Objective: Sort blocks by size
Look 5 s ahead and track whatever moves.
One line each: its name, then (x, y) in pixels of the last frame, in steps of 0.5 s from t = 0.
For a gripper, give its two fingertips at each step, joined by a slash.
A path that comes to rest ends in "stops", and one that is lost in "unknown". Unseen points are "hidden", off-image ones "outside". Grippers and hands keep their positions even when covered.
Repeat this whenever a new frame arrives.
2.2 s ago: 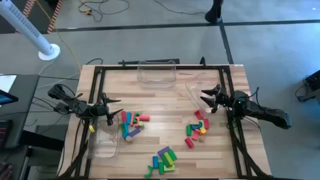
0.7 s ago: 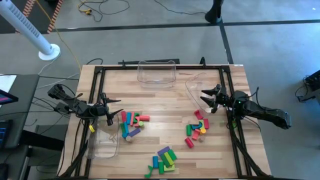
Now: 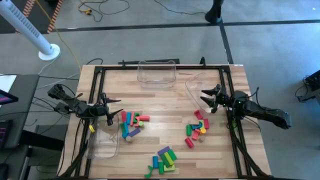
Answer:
robot's left gripper: (121, 102)/(123, 110) (121, 102)/(123, 110) (121, 102)/(123, 110) (121, 102)/(123, 110) (121, 102)/(123, 110) (121, 102)/(123, 109) (121, 102)/(123, 110) (121, 102)/(123, 110) (122, 102)/(123, 109) (117, 98)/(118, 106) (121, 90)/(123, 99)

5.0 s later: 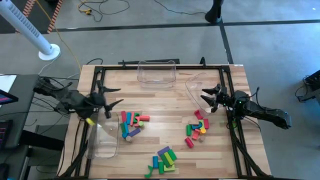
salmon flat rectangular block: (132, 119) (132, 119) (133, 119) (133, 119) hidden hidden hidden hidden hidden (149, 109) (160, 92)
green arch block: (136, 118) (136, 118) (136, 118) (137, 119) (138, 122) (139, 124) stops
salmon arch block: (137, 122) (137, 122) (138, 122) (139, 122) (142, 123) (144, 124) stops
light green cylinder block: (141, 124) (142, 124) (142, 124) (144, 124) (146, 123) (149, 123) stops
robot's left gripper: (121, 90)/(123, 99) (138, 97)/(137, 105) (134, 107)/(131, 113) (134, 111)/(130, 116) (133, 115)/(129, 119) (133, 119)/(131, 122) (134, 121)/(132, 123) (134, 123)/(133, 124) (133, 121)/(132, 123) (146, 106)/(146, 108) (157, 90)/(157, 92)
robot's right gripper: (200, 96)/(202, 89) (200, 95)/(202, 89) (200, 96)/(202, 90) (200, 96)/(202, 90) (200, 96)/(202, 90) (200, 96)/(202, 90) (200, 96)/(202, 90) (200, 96)/(202, 90) (200, 95)/(202, 89) (206, 90)/(207, 83) (201, 80)/(204, 71)

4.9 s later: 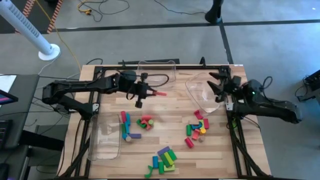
salmon flat rectangular block: (159, 93) (163, 87) (165, 86) (166, 85) (166, 86) (166, 87) (167, 87) (175, 85) (190, 83) (200, 88) (206, 96)
robot's left gripper: (157, 93)/(156, 95) (161, 87)/(161, 89) (163, 87)/(163, 89) (163, 85)/(163, 87) (164, 86)/(164, 89) (164, 88)/(164, 90) (164, 88)/(164, 90) (163, 85)/(162, 92) (154, 92)/(153, 99) (146, 105)/(144, 112) (144, 114)/(140, 120)
robot's right gripper: (206, 82)/(209, 73) (178, 81)/(181, 72) (169, 87)/(171, 77) (169, 92)/(170, 82) (165, 92)/(166, 82) (166, 89)/(166, 83) (166, 88)/(166, 85) (172, 86)/(173, 83) (189, 82)/(191, 79) (197, 88)/(198, 86) (201, 93)/(203, 91)

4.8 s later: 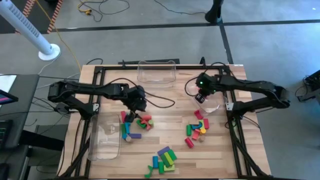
robot's right gripper: (199, 92)/(201, 90) (201, 94)/(203, 92) (200, 94)/(202, 92) (198, 94)/(202, 90) (197, 93)/(200, 88) (192, 92)/(194, 87) (189, 114)/(188, 107) (194, 117)/(192, 111) (199, 114)/(197, 109) stops

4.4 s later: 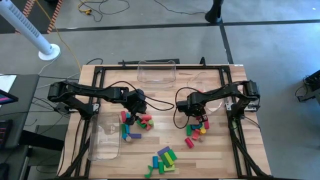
red arch block: (199, 116) hidden hidden hidden hidden hidden (195, 115) (178, 107) (166, 103) (163, 101) (162, 99)
robot's left gripper: (145, 114)/(142, 121) (145, 114)/(142, 121) (145, 114)/(142, 121) (145, 114)/(142, 121) (145, 115)/(142, 121) (146, 116)/(142, 122) (151, 111)/(148, 117) (159, 105)/(156, 112) (162, 101)/(159, 107) (164, 99)/(160, 106) (166, 98)/(163, 103)
robot's right gripper: (201, 111)/(199, 107) (201, 111)/(200, 107) (200, 117)/(198, 112) (201, 116)/(199, 111) (203, 117)/(202, 112) (201, 116)/(201, 114) (195, 108)/(195, 106) (178, 101)/(178, 98) (165, 99)/(165, 97) (161, 98)/(160, 96) (162, 95)/(162, 93)

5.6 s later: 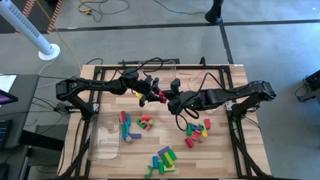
red arch block: (162, 97) (160, 86) (154, 73) (150, 69) (149, 71) (150, 75) (151, 78) stops
robot's left gripper: (166, 97)/(164, 101) (164, 90)/(163, 93) (156, 71)/(157, 74) (149, 70)/(151, 73) (150, 72)/(152, 75) (150, 72)/(152, 76) (156, 77)/(156, 82) (148, 95)/(147, 100) (141, 105)/(140, 110) (140, 110)/(139, 115) (140, 110)/(140, 115)
robot's right gripper: (163, 93)/(163, 91) (171, 88)/(171, 81) (177, 91)/(178, 84) (177, 100)/(177, 92) (178, 104)/(178, 96) (178, 104)/(179, 96) (178, 105)/(179, 97) (176, 112)/(175, 104) (167, 122)/(166, 114) (157, 123)/(156, 116) (153, 126)/(151, 119)

